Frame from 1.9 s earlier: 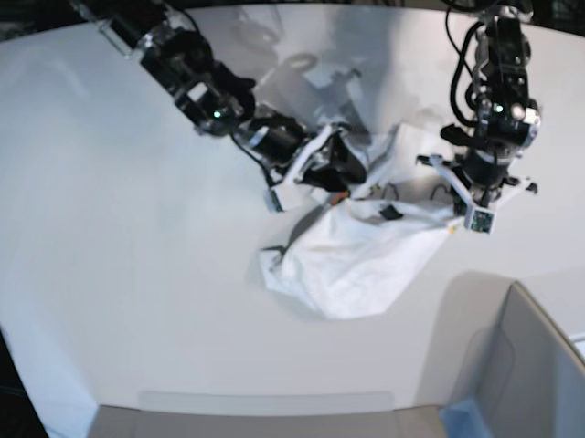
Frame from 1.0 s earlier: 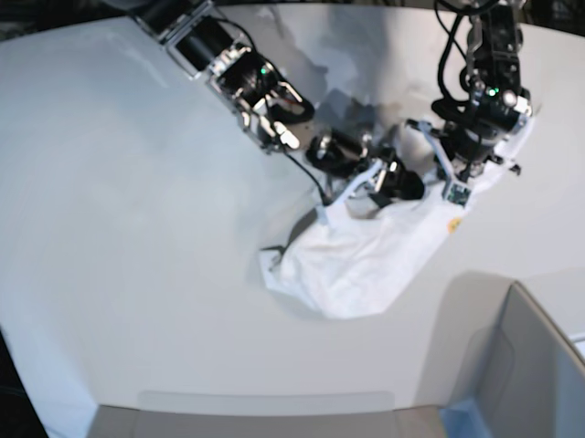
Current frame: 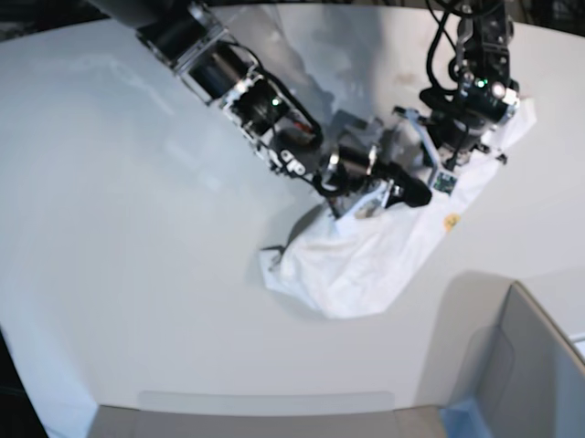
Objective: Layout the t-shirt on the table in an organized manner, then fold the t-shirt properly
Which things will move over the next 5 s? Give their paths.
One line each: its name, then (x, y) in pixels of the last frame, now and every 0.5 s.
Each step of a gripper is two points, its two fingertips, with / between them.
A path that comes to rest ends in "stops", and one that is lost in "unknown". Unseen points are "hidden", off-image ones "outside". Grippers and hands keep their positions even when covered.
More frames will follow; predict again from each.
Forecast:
white printed t-shirt: (385, 213) (385, 211) (385, 211) (384, 212) (375, 214) (358, 226) (282, 238) (262, 236) (258, 233) stops
robot's left gripper: (421, 155)/(420, 154) (419, 146)/(418, 145) (418, 145)/(417, 144) (422, 148)/(419, 146) (468, 151)/(465, 150) (483, 150)/(479, 150) (454, 152)/(450, 151) (362, 139)/(359, 137) (339, 158)/(332, 154) (346, 164)/(330, 155) (344, 164)/(328, 156)
robot's right gripper: (419, 202)/(408, 196) (408, 209)/(399, 205) (399, 211)/(398, 211) (413, 236)/(413, 236) (402, 263)/(401, 264) (328, 350)/(327, 350) (197, 356)/(197, 356) (172, 333)/(172, 333) (151, 321)/(150, 321) (153, 314)/(152, 314) (148, 313)/(148, 313)

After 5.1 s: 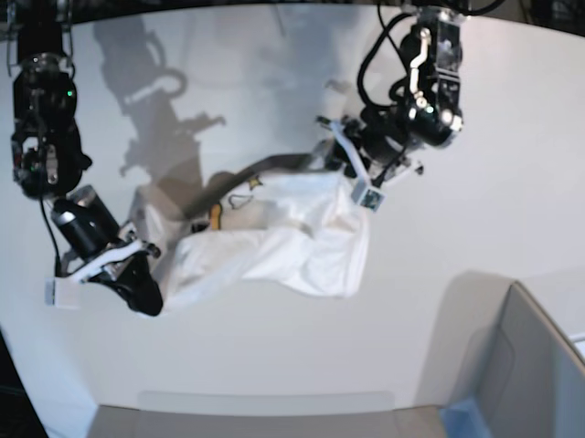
white printed t-shirt: (257, 231) (256, 229) (279, 254) (314, 257) (361, 224) (362, 219) (362, 215) stops
robot's left gripper: (335, 165)/(320, 156) (310, 158)/(309, 157) (462, 283)/(461, 283) (492, 226)/(491, 226) (437, 151)/(436, 150) (448, 146)/(447, 146) (450, 146)/(444, 144) (445, 128)/(439, 127) stops
robot's right gripper: (149, 313)/(149, 313) (152, 300)/(151, 300) (149, 306)/(148, 306) (150, 306)/(149, 306) (156, 242)/(155, 242) (169, 230)/(168, 230) (191, 206)/(183, 203) (244, 182)/(230, 182) (322, 172)/(307, 181) (360, 184)/(345, 193) (359, 179)/(345, 187)

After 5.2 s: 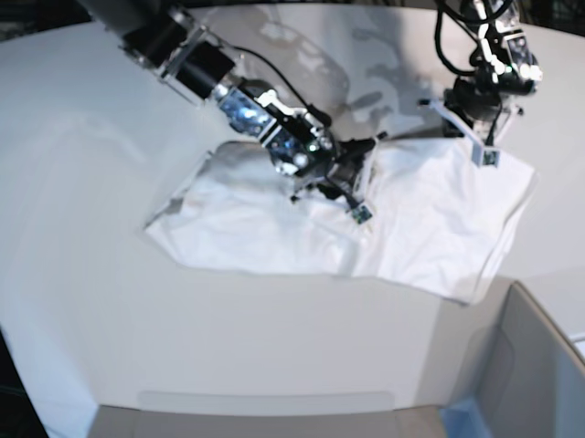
robot's left gripper: (445, 129)/(439, 128) (444, 128)/(438, 127) (444, 128)/(438, 127) (444, 127)/(438, 126) (444, 123)/(438, 122) (459, 124)/(453, 124) (518, 149)/(503, 158) (531, 159)/(518, 169) (537, 172)/(526, 182) (523, 179)/(517, 186) (513, 185)/(513, 186)
robot's right gripper: (358, 180)/(349, 186) (365, 183)/(364, 184) (336, 193)/(335, 193) (320, 152)/(319, 152) (288, 185)/(287, 185) (221, 213)/(220, 213) (211, 210)/(210, 210) (211, 208)/(210, 208) (212, 204)/(211, 204) (212, 204)/(211, 204) (211, 209)/(210, 209)

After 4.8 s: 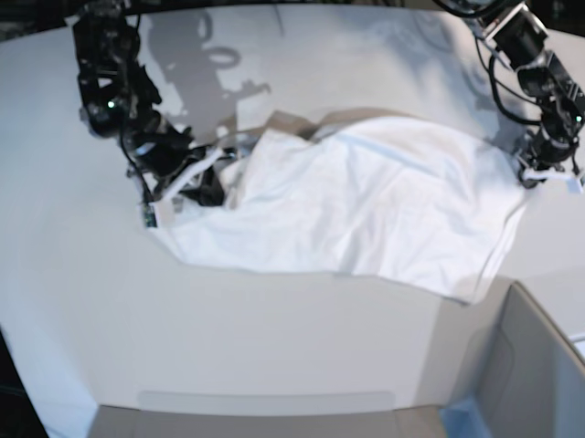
white printed t-shirt: (362, 202) (356, 217) (358, 239) (468, 181) (476, 174) (480, 168) stops
robot's left gripper: (515, 182)/(512, 184) (523, 233)/(522, 233) outside outside outside outside outside outside outside stops
robot's right gripper: (212, 204)/(211, 204) (187, 269)/(186, 269) (148, 379)/(147, 379) (108, 436)/(107, 436) (373, 241)/(362, 249) (409, 177)/(400, 185) (408, 160)/(399, 168) (384, 171)/(374, 177) (377, 180)/(366, 183) (392, 156)/(382, 158) (386, 164)/(385, 164)

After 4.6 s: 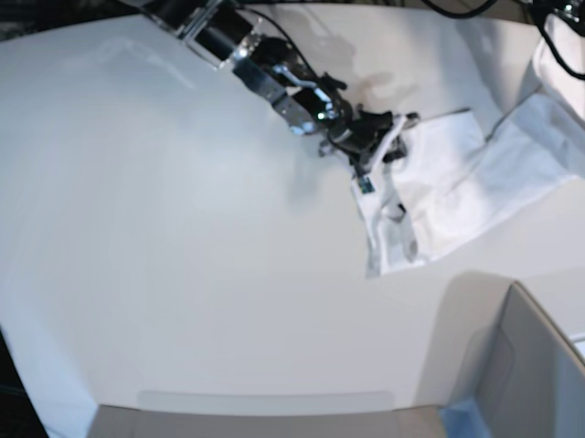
white printed t-shirt: (479, 164) (480, 166) (481, 168) (465, 173) (394, 191) (363, 205) (350, 236) (356, 245) (437, 137) (448, 144) (448, 145)
robot's left gripper: outside outside outside (566, 160)/(565, 161) (522, 142)/(521, 143) (543, 169)/(543, 170) outside outside outside outside outside
robot's right gripper: (393, 156)/(383, 159) (391, 167)/(391, 168) (412, 206)/(412, 206) (339, 255)/(338, 255) (169, 310)/(169, 310) (139, 307)/(138, 307) (67, 426)/(66, 426) outside (90, 423)/(89, 423) (358, 223)/(352, 228) (384, 152)/(374, 163)

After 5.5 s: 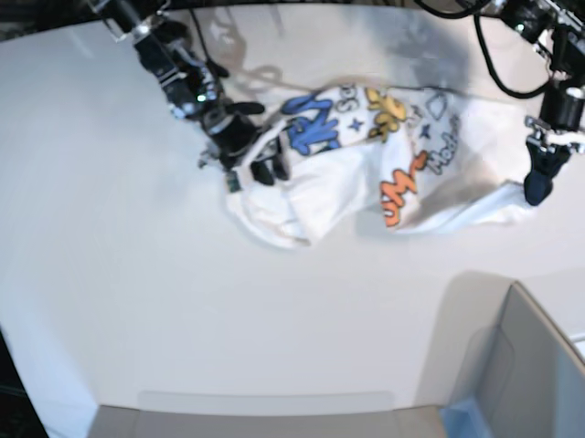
white printed t-shirt: (375, 158) (315, 160) stops
robot's left gripper: (532, 203)/(531, 203) (504, 178)/(503, 179) (503, 177)/(503, 177) (506, 178)/(505, 178) stops
robot's right gripper: (284, 181)/(271, 186) (234, 203)/(220, 206) (237, 215)/(223, 215) (208, 197)/(189, 197) (231, 202)/(213, 203) (227, 200)/(225, 200) (243, 216)/(241, 216) (226, 200)/(225, 200) (252, 190)/(238, 192) (253, 186)/(251, 187) (259, 209)/(257, 210)

